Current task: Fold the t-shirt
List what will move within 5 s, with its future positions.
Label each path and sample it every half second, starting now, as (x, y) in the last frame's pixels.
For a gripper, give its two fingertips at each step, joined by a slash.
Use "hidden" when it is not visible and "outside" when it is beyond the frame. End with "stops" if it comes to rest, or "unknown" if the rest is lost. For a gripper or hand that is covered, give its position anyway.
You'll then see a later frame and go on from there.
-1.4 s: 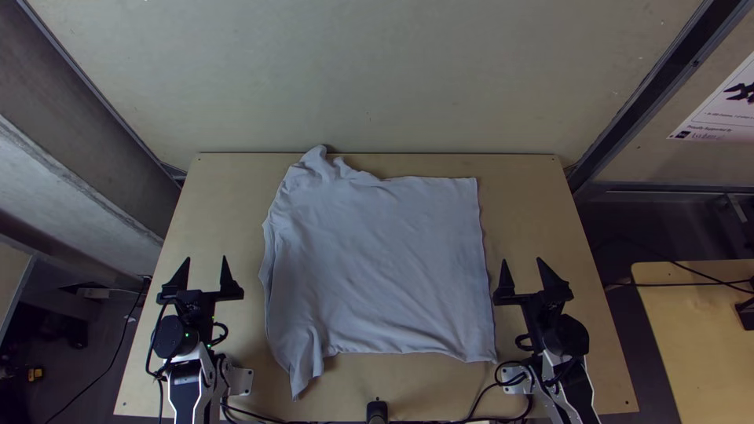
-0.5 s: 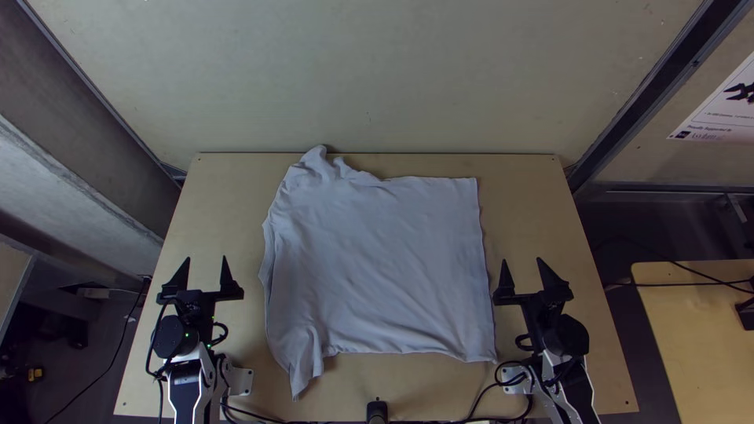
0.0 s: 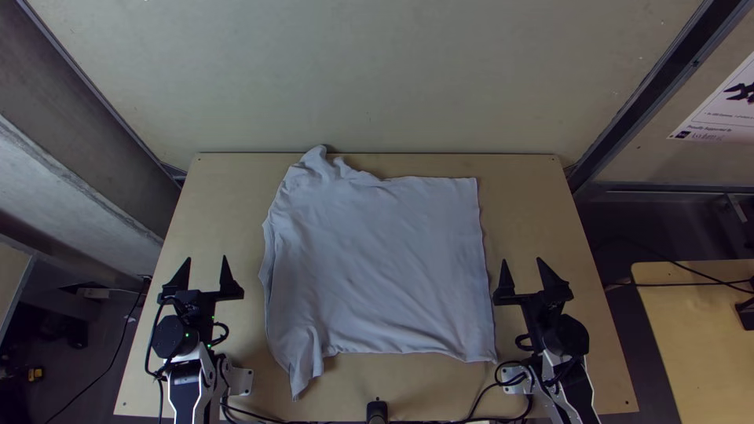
robot's left gripper: (192, 259)/(231, 257) (191, 259)/(230, 257) (191, 259)/(230, 257) (177, 263)/(217, 257) (158, 238)/(204, 234) (147, 176)/(196, 176) (159, 157)/(206, 159) (199, 141)/(238, 142) (244, 132)/(276, 131) (274, 151)/(301, 149) (280, 158)/(306, 158)
robot's right gripper: (502, 259)/(538, 257) (502, 259)/(538, 257) (502, 259)/(538, 257) (499, 261)/(535, 259) (513, 252)/(554, 248) (519, 206)/(564, 201) (508, 141)/(556, 138) (490, 136)/(532, 134) (476, 141)/(512, 144) (479, 151)/(512, 157) (478, 160)/(509, 166)

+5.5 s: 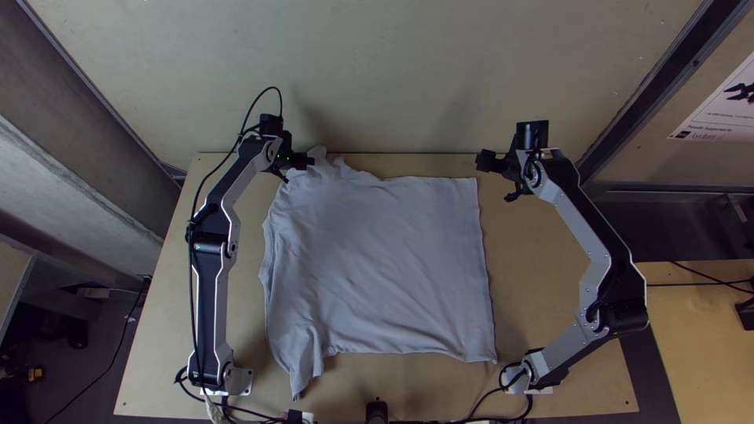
robot's left gripper: (283, 162)/(309, 163) (283, 162)/(309, 163) (282, 163)/(308, 165) (281, 162)/(307, 164) (281, 161)/(307, 162) (286, 154)/(286, 154) (284, 149)/(284, 149) (281, 147)/(281, 147) (279, 166)/(279, 166) (274, 179)/(274, 179) (269, 201)/(269, 201)
robot's right gripper: (481, 159)/(513, 166) (480, 168)/(510, 176) (471, 174)/(499, 179) (463, 176)/(490, 181) (460, 177)/(486, 182) (462, 172)/(489, 177) (466, 165)/(493, 171) (470, 161)/(497, 168) (472, 170)/(500, 175) (474, 184)/(503, 189) (473, 199)/(503, 203)

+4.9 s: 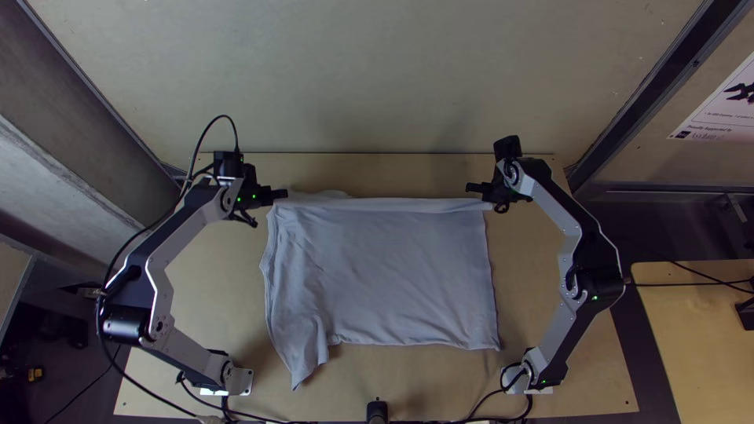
robot's left gripper: (270, 195)/(270, 195) (268, 225)/(268, 225) (254, 244)/(283, 241) (237, 242)/(268, 238) (239, 280)/(273, 282) (245, 331)/(277, 344) (253, 336)/(284, 350) (259, 338)/(288, 354) (268, 328)/(297, 343) (259, 313)/(290, 324) (260, 303)/(291, 312)
robot's right gripper: (474, 196)/(503, 200) (472, 218)/(502, 222) (474, 231)/(504, 234) (499, 220)/(533, 226) (490, 241)/(527, 244) (491, 244)/(528, 250) (490, 244)/(527, 250) (488, 248)/(525, 253) (479, 302)/(514, 302) (479, 341)/(513, 339) (474, 346)/(507, 345)

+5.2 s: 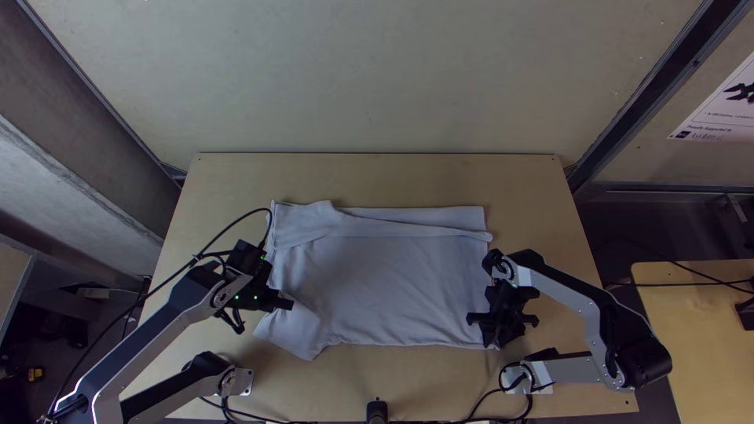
light grey t-shirt: (373, 277) (373, 262) (373, 250) (373, 241) (373, 237) stops
robot's left gripper: (259, 297)/(291, 305) (238, 284)/(271, 287) (252, 268)/(252, 268) (259, 240)/(259, 240) (266, 217)/(266, 217) (263, 215)/(290, 220) (255, 209)/(283, 210) (236, 223)/(258, 213) (251, 244)/(266, 231) (266, 244)/(281, 232) (297, 239)/(316, 229)
robot's right gripper: (473, 345)/(506, 345) (475, 317)/(507, 317) (477, 271)/(509, 275) (471, 243)/(504, 246) (466, 223)/(497, 227) (465, 223)/(495, 225) (478, 227)/(508, 227) (499, 207)/(534, 211) (500, 205)/(536, 210) (501, 211)/(537, 216) (505, 214)/(541, 220)

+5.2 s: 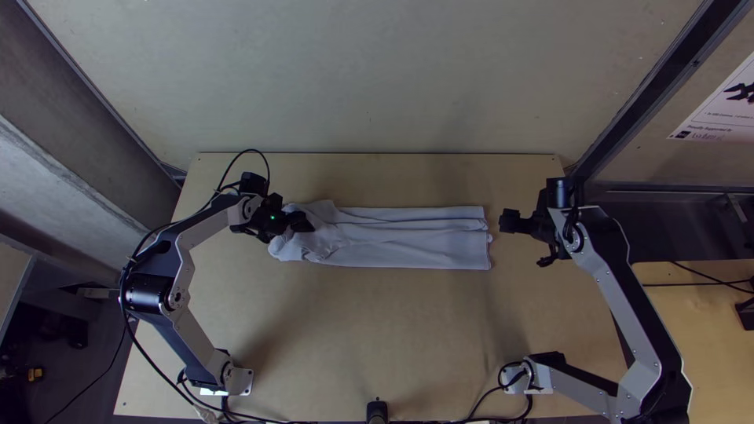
light grey t-shirt: (379, 237) (346, 238) (309, 239) (282, 237) (289, 236) (309, 239) (327, 241) (335, 241) (343, 241) stops
robot's left gripper: (295, 238)/(317, 230) (273, 243)/(298, 235) (215, 239)/(242, 233) (179, 216)/(215, 221) (202, 212)/(238, 225) (250, 213)/(281, 231) (299, 214)/(326, 234) (332, 222)/(356, 243) (397, 227)/(424, 242) (385, 211)/(413, 223) (285, 155)/(318, 161)
robot's right gripper: (504, 218)/(540, 224) (503, 210)/(537, 218) (502, 202)/(535, 212) (503, 203)/(535, 213) (502, 204)/(534, 213) (506, 203)/(538, 214) (512, 208)/(544, 219) (510, 213)/(541, 224) (511, 223)/(542, 234) (520, 197)/(553, 206) (559, 109)/(603, 117)

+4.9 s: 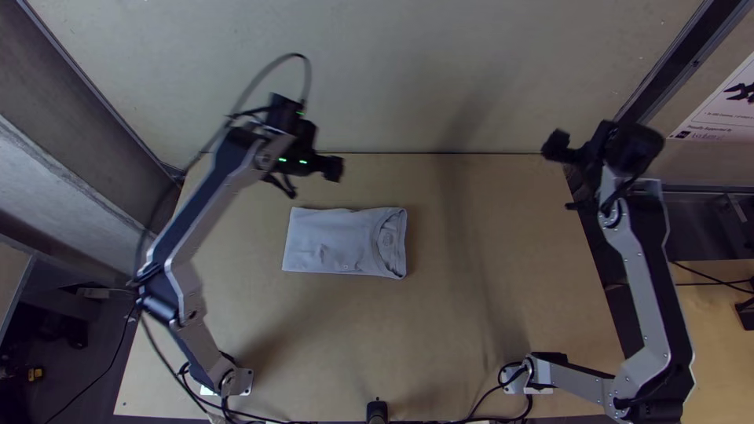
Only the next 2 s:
robot's left gripper: (312, 164)/(345, 171) (173, 151)/(217, 155) (137, 210)/(187, 209) (182, 252)/(224, 253) (207, 263)/(243, 265)
robot's right gripper: (552, 127)/(593, 135) (577, 98)/(631, 103) (614, 201)/(674, 205) (568, 243)/(616, 249) (521, 252)/(557, 257)

